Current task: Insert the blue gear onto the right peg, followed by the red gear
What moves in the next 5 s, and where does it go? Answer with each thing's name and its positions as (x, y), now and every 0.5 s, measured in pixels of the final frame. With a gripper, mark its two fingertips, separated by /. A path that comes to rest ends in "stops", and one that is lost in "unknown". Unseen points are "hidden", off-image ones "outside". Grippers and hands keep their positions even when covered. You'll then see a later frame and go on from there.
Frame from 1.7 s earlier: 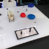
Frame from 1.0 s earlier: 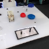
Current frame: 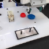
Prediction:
blue gear: (31, 17) (31, 17) (31, 17) (31, 17) (32, 16) (34, 15) (35, 14) (36, 13) (36, 15) (34, 19) (32, 24)
robot gripper: (29, 14)/(41, 12) (28, 18)/(39, 16) (27, 19)/(38, 17) (28, 19)/(37, 17) (29, 18)/(37, 17) (30, 17)/(38, 16) (31, 15)/(40, 14) (32, 15)/(41, 13) (31, 17)/(41, 15) (29, 22)/(40, 20) (27, 27)/(38, 25)

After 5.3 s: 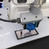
blue gear: (31, 27) (31, 27) (31, 28) (31, 28) (31, 29) (31, 29) (30, 31) stops
robot gripper: (26, 29)/(36, 27) (26, 30)/(36, 28) (26, 30)/(36, 28) (26, 30)/(36, 28) (26, 31)/(36, 29) (26, 32)/(36, 30) (26, 34)/(36, 32) (25, 33)/(38, 30) (25, 26)/(39, 24) (23, 20)/(37, 18) (21, 17)/(34, 15)

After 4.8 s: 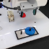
red gear: (23, 15) (23, 15) (23, 15) (23, 15) (23, 15) (23, 15) (24, 13) (26, 12) (28, 11) (31, 12) (33, 14)
robot gripper: (22, 17)/(34, 15) (20, 16)/(32, 14) (18, 16)/(29, 14) (18, 17)/(28, 15) (18, 17)/(28, 15) (20, 16)/(27, 15) (21, 15)/(27, 14) (23, 14)/(30, 12) (25, 13)/(32, 12) (27, 14)/(35, 13) (29, 17)/(37, 15)

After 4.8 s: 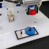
red gear: (33, 12) (33, 18) (33, 23) (33, 26) (33, 27) (32, 28) (32, 27) (32, 27) (31, 27) (31, 28) (32, 28)
robot gripper: (28, 15)/(37, 13) (29, 20)/(37, 19) (29, 26)/(38, 24) (29, 29)/(38, 27) (28, 29)/(37, 27) (28, 30)/(36, 28) (28, 30)/(36, 28) (27, 29)/(36, 28) (27, 30)/(36, 28) (27, 30)/(36, 28) (28, 30)/(36, 28)

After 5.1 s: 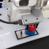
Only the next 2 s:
red gear: (32, 27) (32, 25) (32, 27) (31, 28) (31, 29)
robot gripper: (28, 30)/(36, 28) (28, 28)/(37, 26) (27, 29)/(36, 27) (26, 30)/(36, 29) (25, 32)/(37, 30)

